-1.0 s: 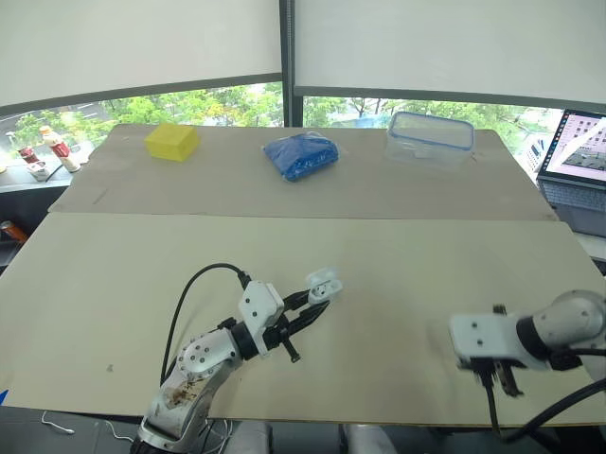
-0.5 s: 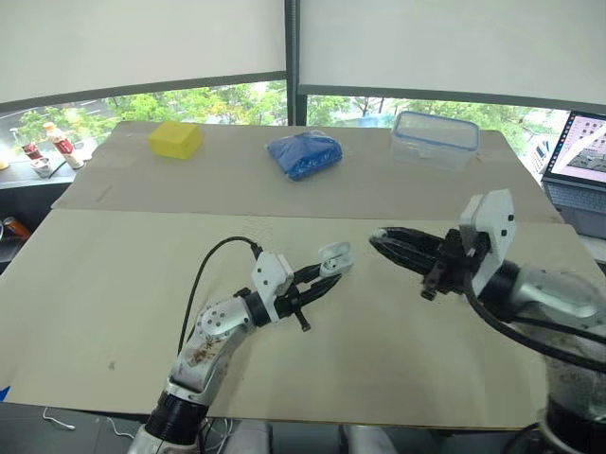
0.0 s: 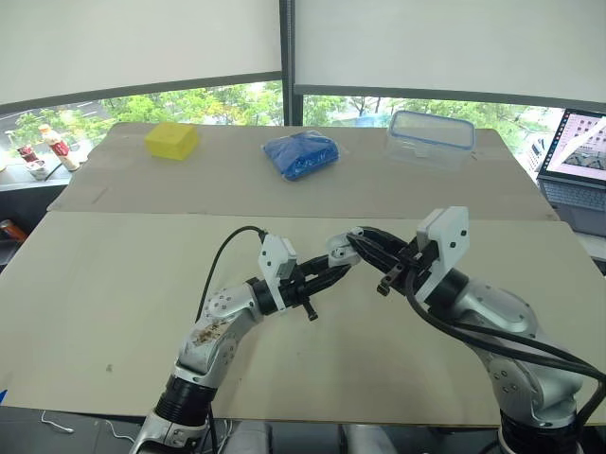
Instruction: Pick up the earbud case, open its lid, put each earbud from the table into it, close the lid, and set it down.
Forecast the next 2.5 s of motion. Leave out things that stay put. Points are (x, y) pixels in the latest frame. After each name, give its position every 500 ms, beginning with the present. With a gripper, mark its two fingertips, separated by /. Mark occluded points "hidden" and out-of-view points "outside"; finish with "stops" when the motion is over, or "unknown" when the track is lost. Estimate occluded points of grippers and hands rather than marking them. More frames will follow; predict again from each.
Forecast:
white earbud case: (343, 251) (345, 253) (351, 268) (374, 298) (378, 313) (370, 288)
white earbud: (356, 233) (351, 244) (358, 265) (383, 301) hidden hidden
left gripper: (341, 255)/(351, 265) (342, 258)/(351, 269) (347, 274)/(355, 285) (368, 302)/(376, 316) (372, 308)/(379, 325) (366, 290)/(373, 299)
right gripper: (347, 236)/(355, 229) (347, 246)/(354, 237) (385, 249)/(396, 238) (416, 250)/(419, 247) (383, 304)/(384, 301) (398, 314)/(400, 311)

